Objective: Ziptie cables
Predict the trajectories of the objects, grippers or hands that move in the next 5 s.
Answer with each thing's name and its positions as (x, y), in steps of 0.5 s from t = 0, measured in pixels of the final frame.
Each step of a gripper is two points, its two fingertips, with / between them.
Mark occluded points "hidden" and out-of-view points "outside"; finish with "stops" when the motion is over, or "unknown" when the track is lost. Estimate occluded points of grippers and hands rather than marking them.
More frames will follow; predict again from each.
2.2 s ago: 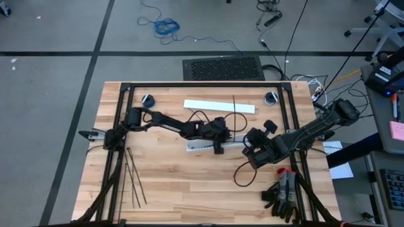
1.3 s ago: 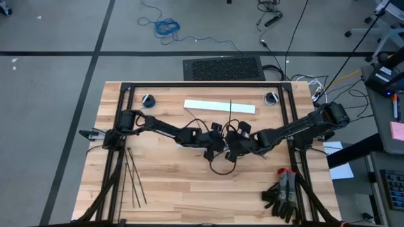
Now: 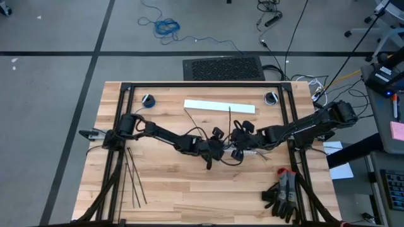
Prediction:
robot's left gripper: (219, 143)/(219, 143) (221, 147)/(221, 147) (221, 145)/(221, 146) (223, 145)/(223, 145) (225, 145)/(225, 146) (226, 144)/(226, 145) (227, 137)/(226, 143) (229, 139)/(229, 145) (229, 141)/(229, 142) (228, 145)/(228, 145) (228, 147)/(228, 147)
robot's right gripper: (230, 140)/(230, 140) (225, 137)/(225, 137) (234, 126)/(234, 126) (235, 141)/(235, 141) (234, 141)/(234, 140) (234, 139)/(235, 136) (233, 138)/(233, 136) stops

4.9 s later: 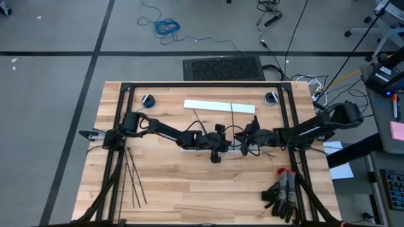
black zip tie: (233, 125) (227, 129) (237, 129) (235, 127) (234, 129) (233, 130) (231, 130) (228, 127) (229, 127) (229, 129) (225, 127)
robot's right gripper: (233, 136)/(234, 134) (231, 138)/(232, 136) (233, 135)/(233, 134) (235, 144)/(236, 142) (235, 142)/(235, 140) (234, 141)/(235, 140) (234, 143)/(235, 142) (239, 143)/(240, 142) (235, 145)/(236, 143) stops

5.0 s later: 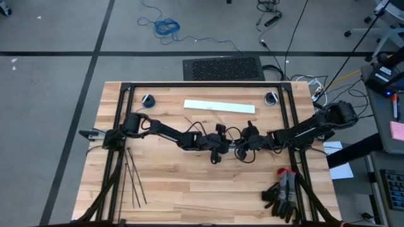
white slotted cable duct: (220, 144) (218, 141) (216, 137) (209, 138) (207, 143) (207, 143) (205, 143) (201, 141) stops
black zip tie: (225, 127) (219, 122) (221, 117) (213, 119) (215, 124) (216, 125) (214, 124) (208, 122) stops
black zip tie: (199, 129) (195, 130) (197, 122) (189, 124) (189, 125) (190, 126) (188, 125) (183, 128) stops
bundle of thin wires: (231, 145) (228, 141) (226, 138) (219, 139) (217, 146) (217, 147) (215, 146) (211, 144) stops
robot's left gripper: (228, 145)/(228, 146) (229, 136)/(229, 136) (224, 132)/(224, 135) (207, 137)/(207, 140) (203, 133)/(203, 135) (187, 118)/(188, 121) (180, 114)/(182, 116) (179, 110)/(180, 113) (177, 106)/(178, 108) (184, 119)/(185, 122) (187, 122)/(189, 132)
robot's right gripper: (235, 142)/(235, 141) (235, 139)/(236, 138) (239, 135)/(240, 134) (243, 132)/(244, 132) (242, 131)/(242, 130) (252, 136)/(252, 136) (246, 144)/(246, 144) (237, 134)/(237, 134) (242, 126)/(243, 125) (230, 107)/(233, 100) (232, 107)/(233, 99)

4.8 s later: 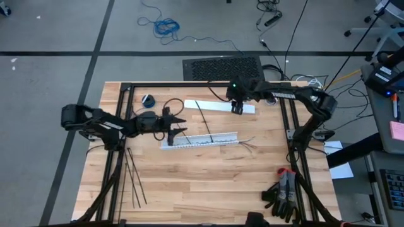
white flat duct cover: (220, 107) (220, 107) (219, 105) (224, 106) (229, 105) (232, 121) (232, 125) (235, 122) (237, 122) stops
robot's left gripper: (186, 122)/(187, 129) (190, 121)/(191, 130) (187, 117)/(190, 127) (187, 117)/(190, 126) (187, 115)/(190, 124) (178, 108)/(182, 117) (183, 113)/(186, 122) stops
robot's right gripper: (232, 102)/(233, 95) (232, 111)/(232, 101) (232, 114)/(233, 107) (235, 113)/(236, 106) (240, 109)/(242, 103) (244, 106)/(245, 102) (229, 117)/(233, 110) (226, 122)/(232, 111) (233, 122)/(240, 113) (234, 126)/(241, 118) (236, 124)/(240, 118)

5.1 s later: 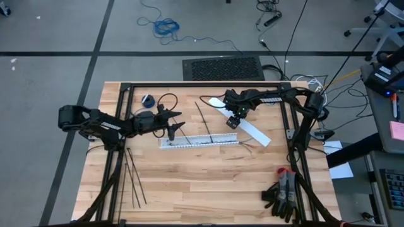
white flat duct cover: (240, 122) (246, 117) (245, 120) (239, 128) (234, 129) (232, 127) (230, 126) (230, 121) (237, 118) stops
robot's left gripper: (182, 114)/(186, 123) (182, 113)/(186, 122) (199, 118)/(200, 128) (208, 113)/(209, 124) (215, 117)/(214, 129) (218, 117)/(216, 130) (220, 118)/(217, 130) (221, 130)/(213, 144) (224, 128)/(218, 141) (222, 125)/(221, 137) (212, 121)/(214, 135)
robot's right gripper: (236, 123)/(240, 118) (240, 118)/(244, 111) (241, 123)/(244, 116) (236, 131)/(238, 123) (233, 133)/(234, 125) (233, 135)/(234, 127) (232, 135)/(233, 127) (231, 133)/(232, 127) (232, 130)/(232, 127) (245, 121)/(247, 115) (248, 134)/(251, 127)

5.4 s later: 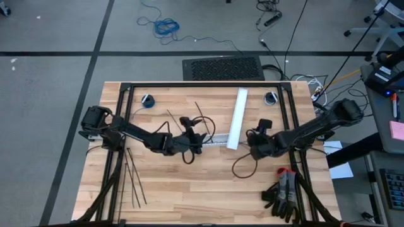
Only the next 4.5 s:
white flat duct cover: (237, 118) (237, 118) (237, 117) (239, 119) (242, 125) (245, 129) (245, 130) (243, 130) (241, 128) (238, 120)
robot's left gripper: (203, 120)/(207, 133) (201, 118)/(206, 130) (200, 118)/(205, 130) (199, 116)/(205, 128) (201, 112)/(206, 125) (212, 124)/(216, 139) (216, 123)/(219, 138) (218, 125)/(219, 133) (218, 127)/(219, 128) (217, 120)/(217, 120)
robot's right gripper: (250, 136)/(252, 129) (244, 128)/(245, 120) (238, 129)/(238, 121) (237, 123)/(237, 121) (234, 123)/(234, 122) (241, 134)/(241, 133) (239, 133)/(239, 133) (237, 133)/(237, 133) (236, 132)/(236, 132) (235, 122)/(235, 118)

